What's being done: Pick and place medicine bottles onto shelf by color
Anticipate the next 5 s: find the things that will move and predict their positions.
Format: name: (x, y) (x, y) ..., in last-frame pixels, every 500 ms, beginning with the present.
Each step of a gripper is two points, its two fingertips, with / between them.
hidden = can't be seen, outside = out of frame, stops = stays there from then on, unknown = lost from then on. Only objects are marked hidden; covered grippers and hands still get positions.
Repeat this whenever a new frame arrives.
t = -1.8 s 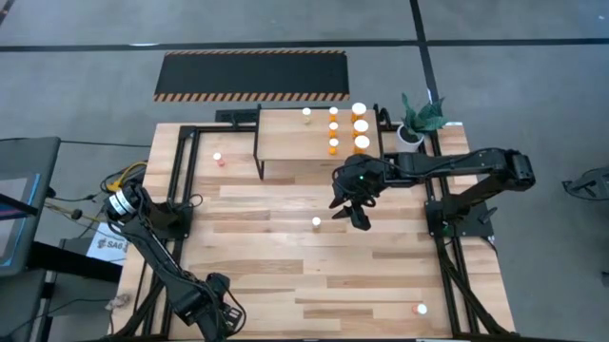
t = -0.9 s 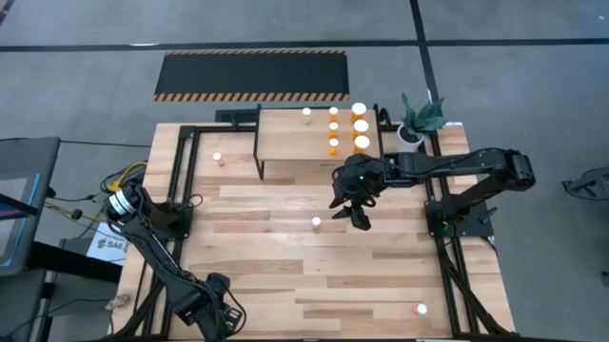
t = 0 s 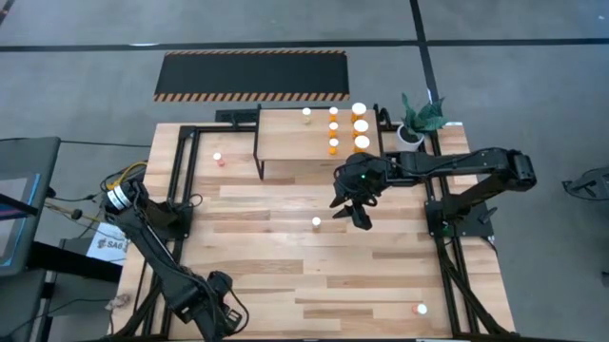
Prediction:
robot's left gripper: (213, 310)/(219, 315) (234, 255)/(239, 261) (256, 198)/(260, 204) (259, 150)/(263, 155) (258, 137)/(261, 143) (260, 144)/(263, 149) (260, 144)/(263, 150) (260, 143)/(263, 150) (264, 135)/(268, 143) (246, 126)/(250, 136) (231, 136)/(236, 145)
robot's right gripper: (333, 218)/(331, 207) (354, 207)/(350, 196) (357, 190)/(355, 178) (341, 165)/(341, 154) (329, 152)/(330, 143) (329, 152)/(330, 143) (329, 153)/(330, 144) (329, 153)/(330, 144) (329, 153)/(330, 144) (312, 141)/(314, 130) (273, 147)/(276, 132)

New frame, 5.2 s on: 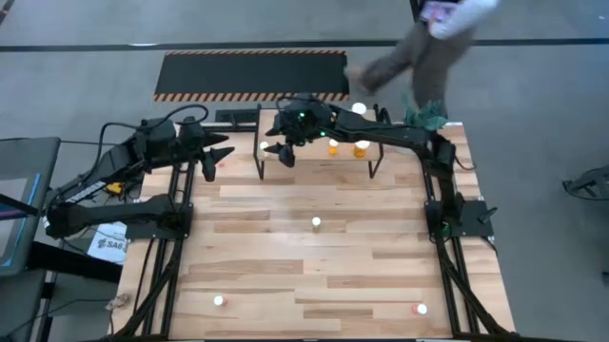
pale yellow medicine bottle: (265, 150) (265, 150) (265, 150) (265, 149) (265, 148) (282, 137) (299, 127) (303, 127) stops
robot's right gripper: (265, 148)/(268, 133) (261, 150)/(264, 135) (262, 152)/(265, 138) (261, 151)/(264, 138) (261, 149)/(263, 139) (261, 147)/(263, 140) (290, 128)/(292, 121) (304, 125)/(307, 118) (302, 128)/(305, 121) stops

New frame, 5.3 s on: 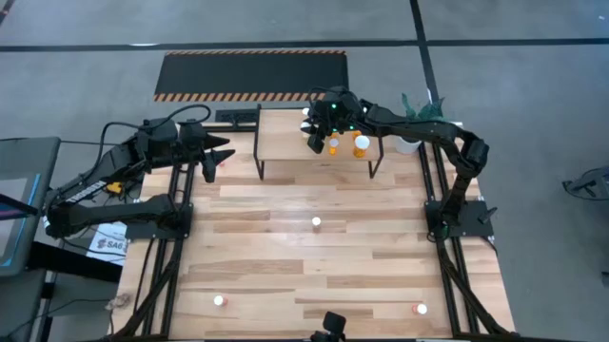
robot's left gripper: (230, 142)/(235, 150) (230, 142)/(235, 150) (230, 142)/(235, 150) (230, 142)/(235, 150) (231, 143)/(235, 152) (231, 143)/(235, 152) (232, 146)/(236, 155) (235, 158)/(236, 168) stops
robot's right gripper: (301, 129)/(304, 123) (301, 130)/(304, 123) (301, 130)/(304, 123) (301, 130)/(304, 123) (301, 130)/(305, 123) (301, 131)/(305, 122) (304, 133)/(309, 121) (341, 200)/(344, 187) (336, 239)/(339, 224) (320, 232)/(324, 215) (313, 227)/(317, 211)

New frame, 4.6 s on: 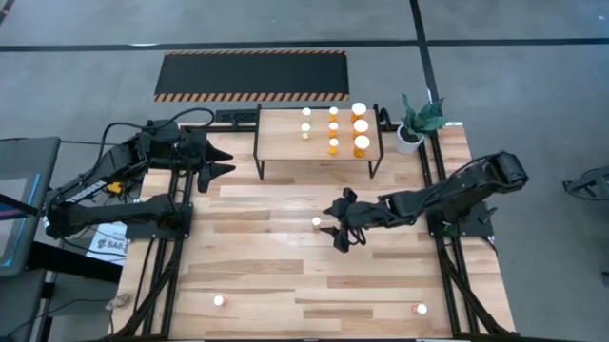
pale yellow medicine bottle: (316, 224) (316, 224) (316, 224) (316, 223) (316, 222) (314, 208) (311, 178) (308, 148) stops
robot's right gripper: (320, 229)/(324, 212) (313, 229)/(316, 213) (312, 229)/(315, 213) (313, 227)/(317, 212) (315, 225)/(317, 215) (309, 219)/(311, 210) (303, 166)/(307, 158) (305, 149)/(309, 143) stops

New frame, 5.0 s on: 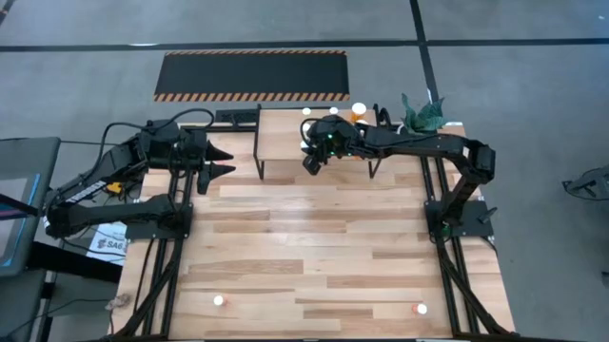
robot's left gripper: (233, 158)/(235, 168) (233, 159)/(235, 169) (233, 159)/(235, 169) (233, 159)/(235, 169) (222, 140)/(230, 147) (209, 150)/(222, 155) (208, 155)/(222, 156) (212, 156)/(225, 159) stops
robot's right gripper: (302, 150)/(307, 143) (303, 150)/(308, 143) (303, 151)/(309, 143) (305, 149)/(314, 134) (335, 165)/(341, 146) (390, 190)/(401, 173) (386, 207)/(397, 190) stops

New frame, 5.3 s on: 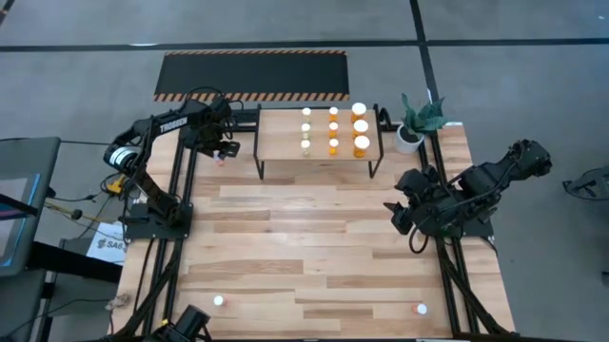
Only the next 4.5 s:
pink medicine bottle: (219, 160) (218, 161) (217, 161) (217, 161) (214, 157) (210, 150) hidden hidden hidden hidden
robot's left gripper: (215, 158)/(223, 160) (215, 158)/(221, 160) (213, 159)/(219, 161) (214, 159)/(219, 160) (212, 153)/(217, 155) (211, 136)/(216, 139) (241, 133)/(246, 136) (258, 138)/(263, 142) (262, 147)/(266, 152) (263, 143)/(267, 149)
robot's right gripper: (384, 203)/(395, 186) (384, 203)/(395, 186) (384, 203)/(395, 186) (384, 203)/(395, 186) (384, 203)/(395, 186) (384, 203)/(395, 186) (381, 197)/(393, 180) (374, 194)/(386, 177) stops

